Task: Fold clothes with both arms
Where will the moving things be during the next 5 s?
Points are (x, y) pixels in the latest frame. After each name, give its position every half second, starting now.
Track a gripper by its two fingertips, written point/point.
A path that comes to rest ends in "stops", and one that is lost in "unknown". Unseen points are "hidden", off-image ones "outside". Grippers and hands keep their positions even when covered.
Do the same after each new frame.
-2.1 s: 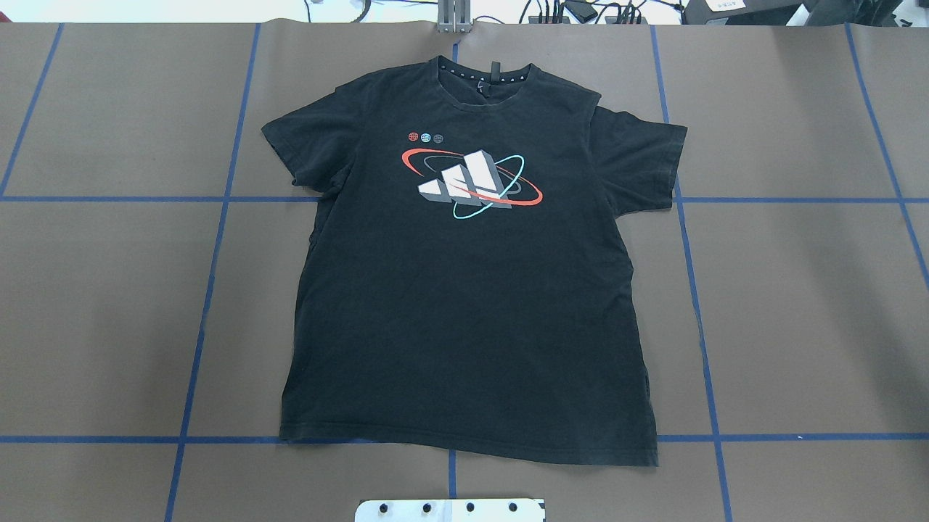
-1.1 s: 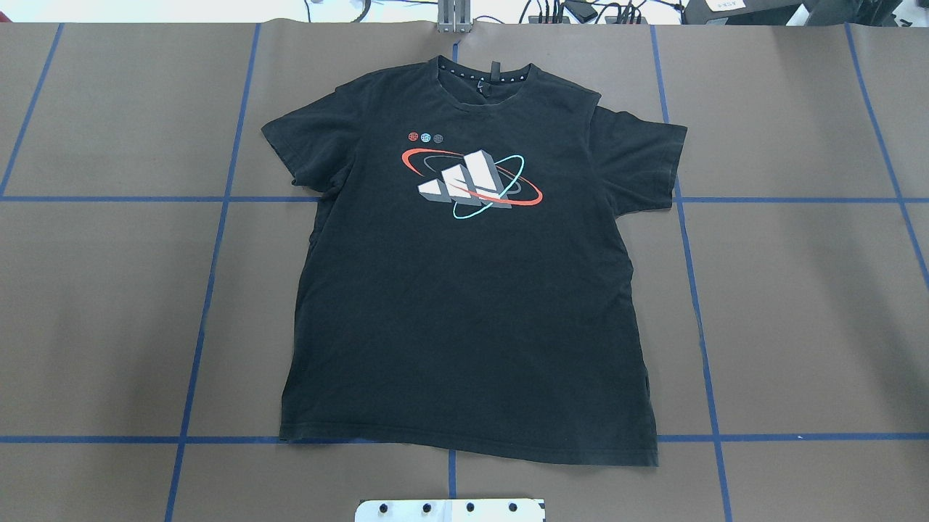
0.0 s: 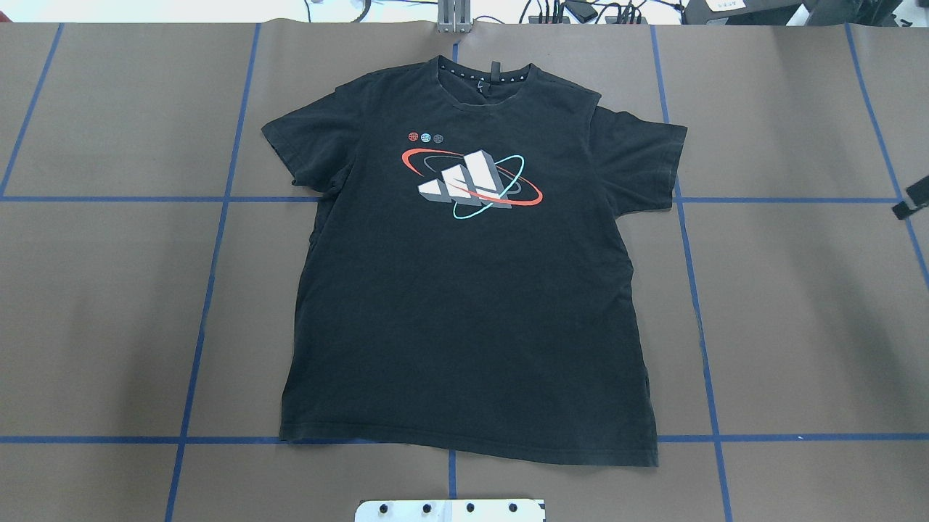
robot's right gripper: (900, 216)/outside (805, 178)/(847, 169) (719, 139)/(757, 130) (681, 119)/(717, 109) (664, 123)/(696, 115) (669, 129)/(695, 122) (681, 128)/(683, 128) (668, 120)/(669, 120) (607, 133)/(607, 133) (538, 137)/(538, 137) (509, 138)/(511, 138)

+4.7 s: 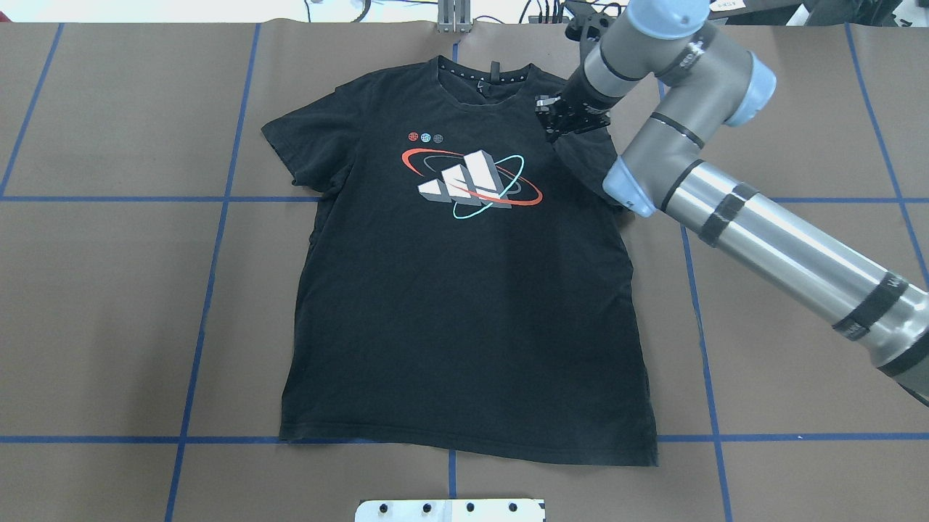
robot's left gripper: outside outside outside/(18, 132) (146, 119)/(182, 138) (226, 127)/(258, 141) (244, 123)/(267, 127) (240, 121)/(268, 115) (253, 131)/(279, 122) (258, 131)/(280, 124) (257, 131)/(278, 124) (269, 127)/(271, 126)
robot's right gripper: (523, 134)/(523, 134) (502, 140)/(510, 141) (494, 143)/(536, 147) (549, 167)/(596, 173) (591, 185)/(639, 190) (597, 189)/(645, 194) stops

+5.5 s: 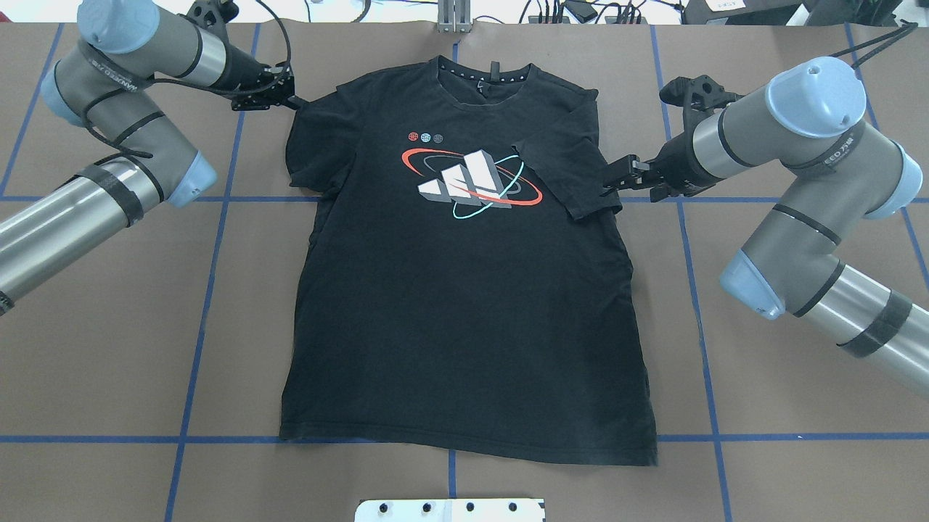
robot's left gripper: (299, 104)/(299, 104) (371, 106)/(371, 106) (388, 105)/(389, 104) (384, 109)/(408, 91) (350, 139)/(387, 111) (348, 150)/(385, 123) (352, 155)/(389, 128) (351, 156)/(388, 129) (350, 157)/(387, 130) (347, 160)/(384, 133) (344, 161)/(381, 135)
robot's right gripper: (602, 192)/(649, 197) (602, 193)/(649, 199) (603, 195)/(650, 200) (603, 192)/(650, 201) (605, 228)/(651, 252) (643, 308)/(688, 340) (624, 383)/(669, 418) (626, 428)/(673, 463) (628, 433)/(675, 467) (631, 440)/(664, 464) (644, 451)/(648, 454)

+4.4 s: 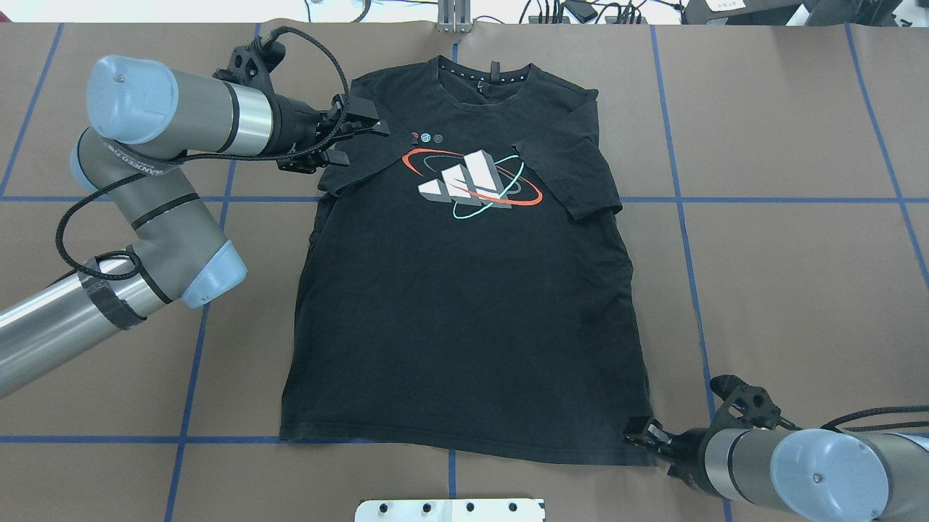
black printed T-shirt: (470, 273) (474, 277) (479, 281) (482, 284) (484, 287) (486, 290) stops
robot's left gripper: (348, 159)/(385, 132) (345, 161)/(381, 135) (331, 169)/(368, 143) (273, 247)/(308, 219) (276, 367)/(314, 338) (278, 445)/(313, 419) (283, 464)/(314, 441) (288, 462)/(316, 440) (291, 462)/(315, 444) (305, 453)/(305, 453) (298, 456)/(298, 456)
robot's right gripper: (630, 438)/(668, 466) (642, 449)/(651, 456) (659, 455)/(660, 456) (680, 467)/(681, 468) (681, 471)/(682, 472) stops

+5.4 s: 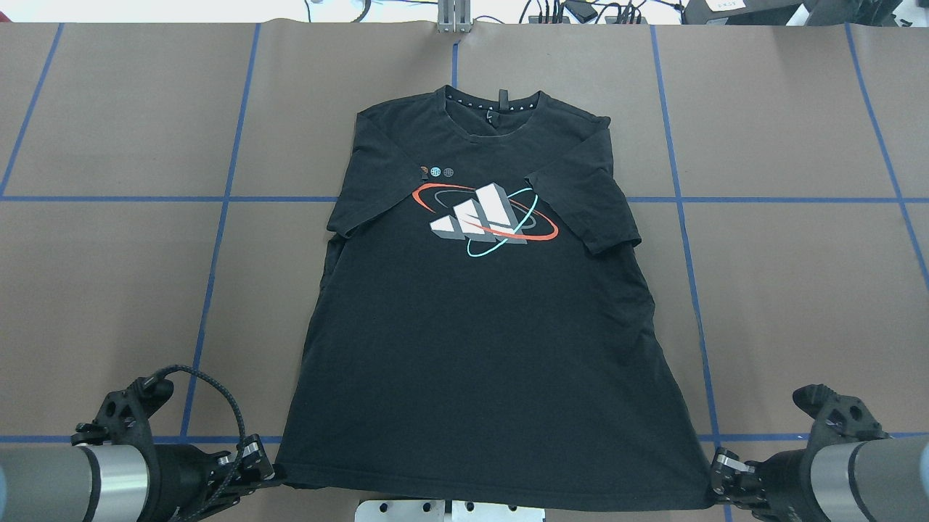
black printed T-shirt: (489, 316) (493, 316) (487, 266) (482, 233) (481, 222) (480, 213) stops
robot's left gripper: (283, 471)/(283, 471) (302, 454)/(302, 454) (306, 301)/(306, 301) (283, 222)/(283, 221) (301, 183)/(301, 183) (309, 158)/(309, 158) (312, 149)/(312, 149) (309, 149)/(310, 148) (293, 149)/(313, 134) (294, 128)/(314, 112) (295, 127)/(316, 110)
robot's right gripper: (710, 492)/(711, 493) (726, 467)/(727, 468) (679, 334)/(680, 335) (681, 241)/(682, 242) (662, 175)/(663, 175) (643, 140)/(644, 140) (631, 132)/(633, 132) (629, 129)/(631, 130) (611, 114)/(643, 135) (615, 136)/(648, 164) (619, 218)/(651, 250)

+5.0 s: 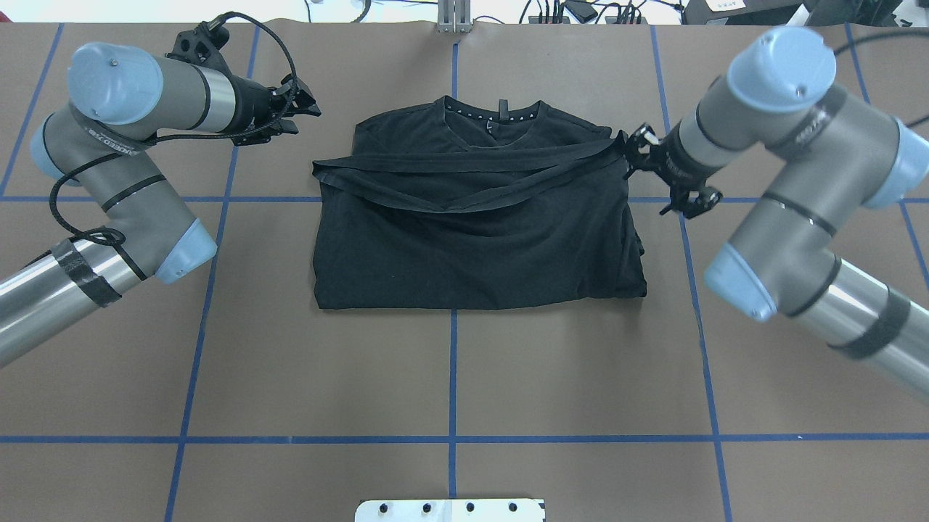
robot's right gripper: (620, 211)/(652, 243) (625, 253)/(654, 281) (625, 265)/(650, 289) (632, 276)/(640, 284) (640, 288)/(640, 288) (656, 302)/(656, 302) (639, 290)/(645, 295) (625, 276)/(654, 303) (620, 276)/(647, 300) (633, 287)/(634, 288) (646, 294)/(647, 295)

